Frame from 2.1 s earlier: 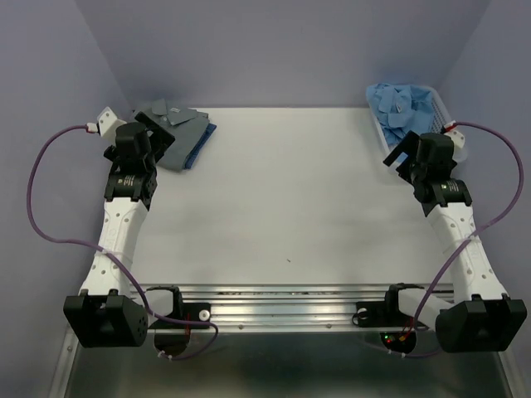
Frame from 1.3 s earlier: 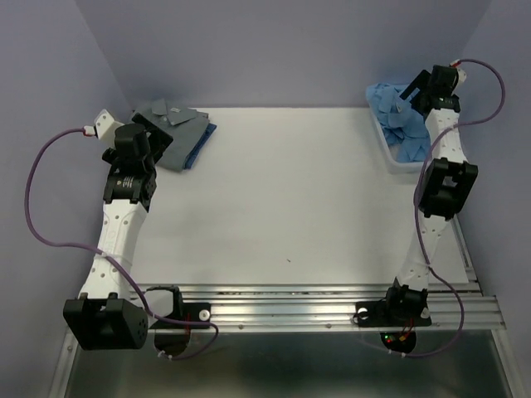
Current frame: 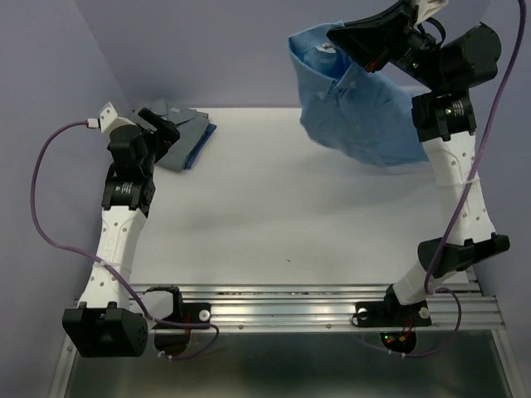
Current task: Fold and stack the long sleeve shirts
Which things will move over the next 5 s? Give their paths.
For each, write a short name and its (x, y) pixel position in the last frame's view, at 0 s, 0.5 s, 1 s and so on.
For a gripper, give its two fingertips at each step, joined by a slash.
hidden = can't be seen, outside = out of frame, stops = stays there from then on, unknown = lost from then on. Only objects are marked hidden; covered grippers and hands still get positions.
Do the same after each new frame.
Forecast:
light blue long sleeve shirt: (358, 103) (275, 176) (264, 219) (275, 231) (281, 227) (293, 217) (300, 209) (301, 209) (302, 208) (294, 195) (281, 126)
robot's left gripper: (150, 143)/(171, 123) (149, 142)/(170, 122) (158, 163)/(178, 144) (199, 205)/(222, 191) (217, 237)/(239, 225) (229, 189)/(250, 180) (216, 185)/(240, 177) (222, 246)/(246, 238) (244, 250)/(247, 249) (240, 189)/(240, 189) (162, 117)/(162, 117)
robot's right gripper: (333, 25)/(333, 25) (287, 26)/(287, 26) (348, 139)/(362, 144) (320, 149)/(347, 148) (309, 187)/(335, 185) (332, 178)/(356, 184) (346, 152)/(372, 159) (350, 164)/(375, 170) (352, 170)/(376, 177) (357, 167)/(357, 167) (403, 75)/(403, 75)

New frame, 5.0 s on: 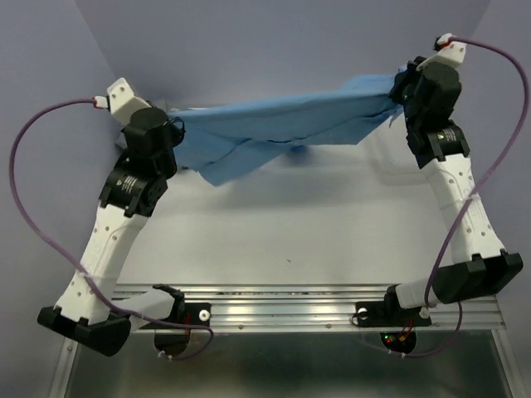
light blue long sleeve shirt: (280, 126) (291, 134) (273, 178) (279, 201) (279, 201) (279, 201) (304, 196) (310, 135) (293, 162) (285, 198) (280, 192)
robot's left gripper: (162, 117)/(162, 117) (111, 109)/(111, 109) (170, 123)/(173, 121) (166, 156)/(190, 141) (188, 248)/(209, 230) (215, 244)/(216, 244) (197, 155)/(197, 155) (116, 130)/(116, 130) (168, 136)/(168, 136) (182, 158)/(182, 158) (188, 156)/(188, 156)
robot's right gripper: (403, 75)/(403, 75) (448, 59)/(448, 59) (367, 138)/(368, 139) (361, 147)/(388, 159) (370, 184)/(393, 198) (367, 186)/(372, 189) (388, 132)/(388, 132) (504, 74)/(505, 74) (425, 108)/(425, 108) (358, 134)/(380, 139) (331, 211)/(358, 214)

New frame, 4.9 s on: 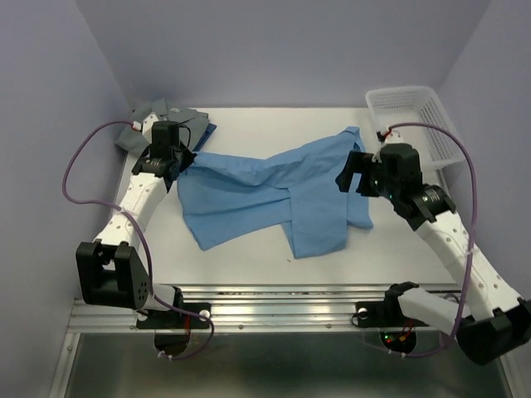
light blue long sleeve shirt: (280, 192) (280, 192) (278, 192) (283, 175) (335, 149) (328, 189) (286, 212) (279, 211) (282, 211) (290, 211) (314, 213)
robot's left gripper: (188, 156)/(188, 156) (189, 161)/(189, 161) (188, 162)/(188, 162) (172, 128)/(172, 128) (138, 108)/(138, 108) (135, 132)/(135, 132) (201, 166)/(202, 165) (191, 166)/(209, 147) (209, 190)/(231, 176) (222, 200)/(244, 188) (219, 193)/(241, 181)
robot's right gripper: (337, 178)/(365, 182) (317, 249)/(344, 250) (328, 228)/(328, 228) (401, 115)/(401, 115) outside outside (364, 56)/(364, 56) (311, 116)/(337, 111) (316, 183)/(341, 185) (328, 198)/(353, 204) (353, 206)/(378, 214)

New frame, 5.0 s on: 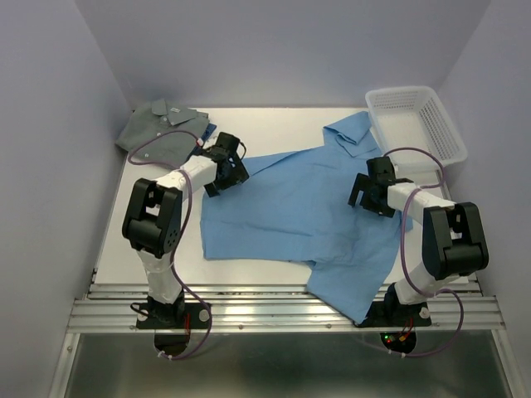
light blue long sleeve shirt: (314, 213) (314, 213) (314, 213) (312, 212) (304, 209) (303, 209) (299, 194) (290, 178) stops
robot's left gripper: (219, 193)/(241, 181) (224, 175)/(246, 164) (233, 177)/(243, 172) (243, 146)/(243, 146) (211, 139)/(226, 121) (214, 146)/(235, 130) (216, 197)/(237, 185) (211, 185)/(232, 172) (190, 233)/(212, 217) (208, 243)/(224, 228) (220, 228)/(220, 228)
robot's right gripper: (353, 206)/(378, 214) (353, 206)/(378, 214) (353, 208)/(379, 216) (354, 210)/(379, 218) (353, 211)/(379, 218) (342, 209)/(369, 214) (331, 191)/(356, 193) (328, 162)/(354, 162) (346, 223)/(374, 230) (343, 250)/(369, 261) (355, 245)/(355, 245)

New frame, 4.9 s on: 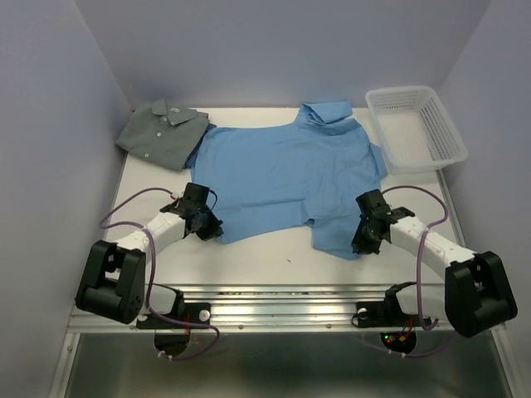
light blue long sleeve shirt: (290, 178) (287, 166) (289, 162) (289, 162) (289, 162) (295, 166) (293, 171) (291, 165) stops
robot's left gripper: (221, 231)/(221, 231) (219, 208)/(219, 208) (215, 190)/(215, 190) (215, 188)/(215, 188) (214, 189)/(214, 189) (208, 206)/(208, 206) (209, 210)/(209, 210) (211, 189)/(211, 189) (209, 177)/(209, 177) (197, 190)/(213, 171) (190, 181)/(207, 161)
robot's right gripper: (355, 251)/(355, 251) (345, 176)/(345, 176) (312, 147)/(337, 148) (312, 185)/(337, 186) (334, 178)/(334, 178) (394, 188)/(394, 188) (390, 173)/(390, 173) (379, 99)/(379, 99) (359, 77)/(359, 77) (337, 86)/(337, 86) (338, 104)/(338, 104)

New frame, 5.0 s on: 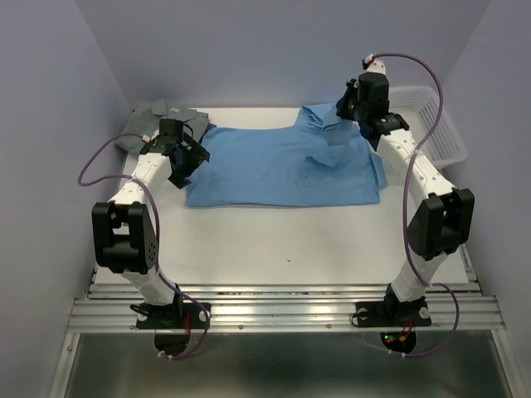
robot's left gripper: (190, 181)/(207, 161) (191, 191)/(210, 172) (193, 189)/(213, 171) (193, 192)/(212, 174) (178, 195)/(199, 176) (178, 200)/(198, 181) (188, 204)/(207, 185) (198, 227)/(216, 209) (209, 213)/(211, 211) (202, 206)/(202, 206) (198, 216)/(209, 209)
robot's right gripper: (338, 104)/(338, 104) (306, 150)/(306, 150) (264, 160)/(264, 160) (235, 162)/(235, 162) (228, 145)/(229, 145) (200, 182)/(219, 182) (208, 207)/(230, 210) (241, 220)/(267, 222) (323, 170)/(346, 183) (346, 168)/(370, 182) (346, 173)/(371, 186)

